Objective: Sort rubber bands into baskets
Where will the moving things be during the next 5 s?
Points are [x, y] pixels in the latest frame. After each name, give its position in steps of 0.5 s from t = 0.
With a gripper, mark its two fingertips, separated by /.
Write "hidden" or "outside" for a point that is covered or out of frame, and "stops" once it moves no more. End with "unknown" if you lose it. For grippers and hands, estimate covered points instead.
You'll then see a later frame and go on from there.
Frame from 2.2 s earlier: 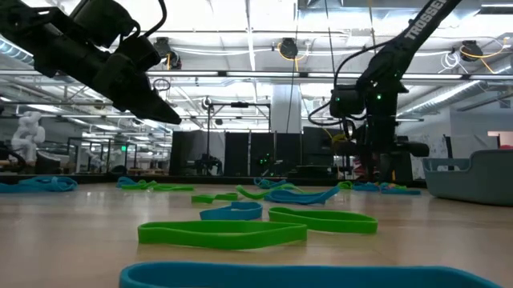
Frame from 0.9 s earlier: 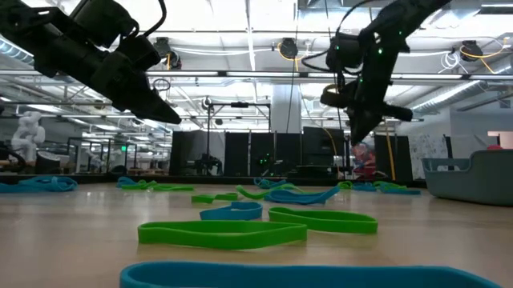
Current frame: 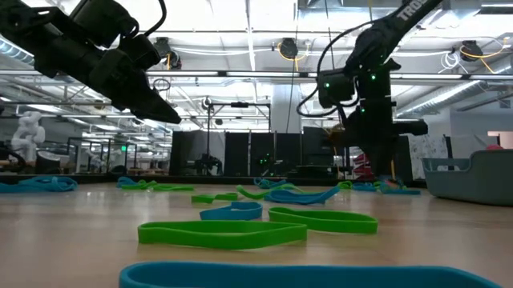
pink rubber band: [390, 183] [386, 184] [385, 185] [386, 186] [383, 175] [380, 157] [376, 139] hidden hidden hidden hidden
blue rubber band: [390, 186] [381, 186] [377, 186] [376, 186] stops
robot's left gripper: [179, 120]/[175, 115] [179, 120]/[175, 115] [178, 122]/[174, 117] [177, 123]/[172, 119] [177, 123]/[172, 119] [177, 123]/[172, 119] [176, 124]/[172, 119] [179, 90]/[167, 79] [173, 32]/[152, 16] [175, 28]/[154, 14] [175, 27]/[154, 14]
robot's right gripper: [377, 176]/[381, 175] [374, 180]/[385, 177] [384, 174]/[396, 172] [392, 190]/[405, 188] [396, 192]/[404, 191] [402, 172]/[402, 172] [393, 126]/[393, 126] [432, 64]/[432, 64] outside outside outside

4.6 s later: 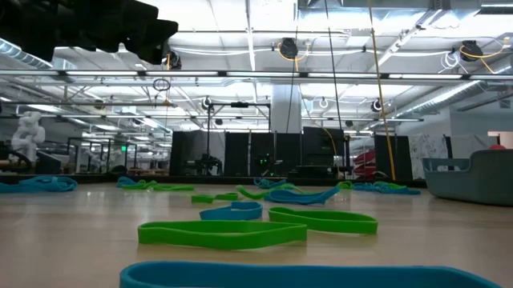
robot's left gripper: [175, 25]/[155, 12] [175, 28]/[154, 14] [174, 32]/[153, 19] [174, 32]/[153, 20] [171, 41]/[150, 30] [186, 63]/[172, 55] [203, 111]/[201, 109] [216, 106]/[212, 100] [210, 117]/[204, 109] [208, 120]/[201, 111] [203, 120]/[196, 113]
robot's right gripper: outside outside outside outside outside [398, 66]/[407, 77] [329, 113]/[332, 117] [370, 168]/[377, 167] [372, 184]/[381, 184] [366, 188]/[375, 189] [374, 192]/[376, 192]

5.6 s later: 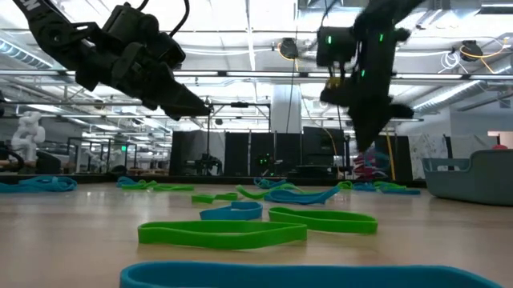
blue rubber band: [374, 164] [417, 160] [460, 157] [486, 154] hidden hidden hidden hidden hidden hidden hidden
blue rubber band: [50, 183] [50, 183] [50, 183] [50, 183] [50, 183] [50, 183] [50, 183] [50, 183] [52, 183] [55, 183] [84, 164]
robot's left gripper: [208, 111]/[201, 103] [212, 94]/[203, 86] [216, 84]/[207, 75] [216, 84]/[207, 75] [215, 87]/[206, 78] [193, 129]/[185, 122] [115, 156]/[118, 154] [67, 170]/[72, 174] [61, 177]/[65, 180] [74, 179]/[74, 179] [101, 143]/[101, 143]
robot's right gripper: [361, 153]/[361, 153] [401, 104]/[401, 104] [462, 137]/[462, 137] [475, 151]/[476, 150] [482, 150]/[489, 146] [378, 113]/[384, 117] [266, 59]/[267, 65] [258, 122]/[258, 124] [256, 122]/[256, 125] [259, 125]/[260, 127] [255, 120]/[256, 124]

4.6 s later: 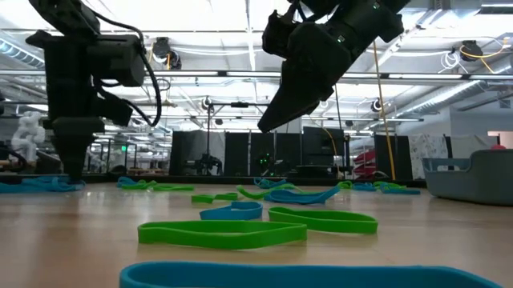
blue rubber band: [55, 183] [96, 151] [147, 97] [162, 94] [168, 98] [174, 102] [177, 103] [180, 102] [252, 105] [423, 100] hidden
robot's left gripper: [75, 178]/[75, 178] [107, 131]/[107, 131] [162, 72]/[162, 72] [176, 81]/[176, 81] [182, 89]/[182, 89] [182, 89]/[182, 89] [185, 85]/[185, 85] [185, 85]/[185, 84] [183, 93]/[178, 86] [195, 61]/[184, 51] [195, 66]/[185, 57]
robot's right gripper: [260, 126]/[261, 128] [246, 111]/[248, 115] [188, 56]/[193, 64] [193, 78]/[199, 84] [192, 79]/[197, 86] [195, 87]/[200, 92] [195, 86]/[200, 92] [197, 90]/[198, 90] [252, 89]/[252, 90] [421, 95]/[421, 95] [482, 139]/[482, 139]

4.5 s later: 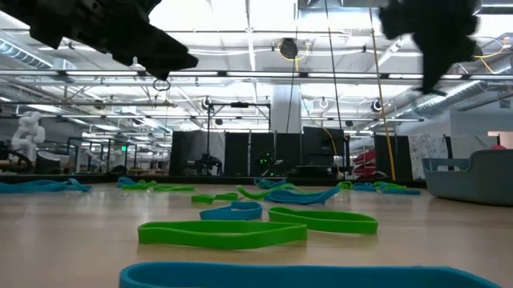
blue rubber band: [302, 195] [302, 195] [302, 195] [302, 195] [302, 195] [302, 195] [300, 196] [300, 194] [288, 163] [313, 121] [401, 123]
robot's left gripper: [195, 61]/[184, 51] [195, 66]/[185, 57] [194, 80]/[186, 75] [190, 84]/[180, 77] [183, 91]/[171, 85] [183, 91]/[170, 84] [180, 94]/[168, 88] [180, 94]/[168, 88] [181, 94]/[168, 88] [181, 89]/[168, 83] [167, 81]/[156, 75]
robot's right gripper: [421, 95]/[421, 95] [482, 139]/[482, 139] [487, 145]/[489, 144] [472, 138]/[479, 138] [334, 86]/[336, 100] [334, 168]/[329, 170] [329, 189]/[324, 187] [331, 204]/[327, 201] [315, 169]/[315, 169] [337, 109]/[337, 109] [424, 109]/[424, 109]

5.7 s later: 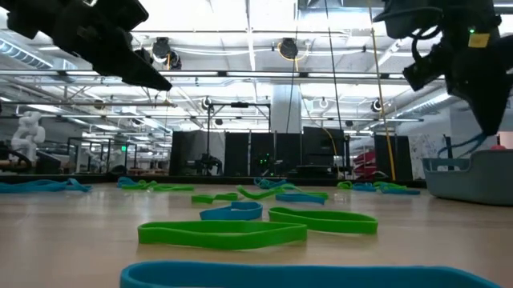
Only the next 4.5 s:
robot's left gripper: [170, 87]/[162, 83] [180, 83]/[177, 81] [174, 113]/[174, 112] [175, 116]/[172, 114] [175, 114]/[169, 110] [179, 121]/[173, 117] [184, 112]/[179, 108] stops
robot's right gripper: [492, 135]/[492, 135] [499, 151]/[499, 151] [497, 151]/[497, 151] [477, 132]/[477, 134] [342, 92]/[348, 98] [293, 134]/[300, 137] [288, 173]/[295, 174] [283, 183]/[290, 185] [290, 188]/[290, 188] [287, 171]/[287, 171]

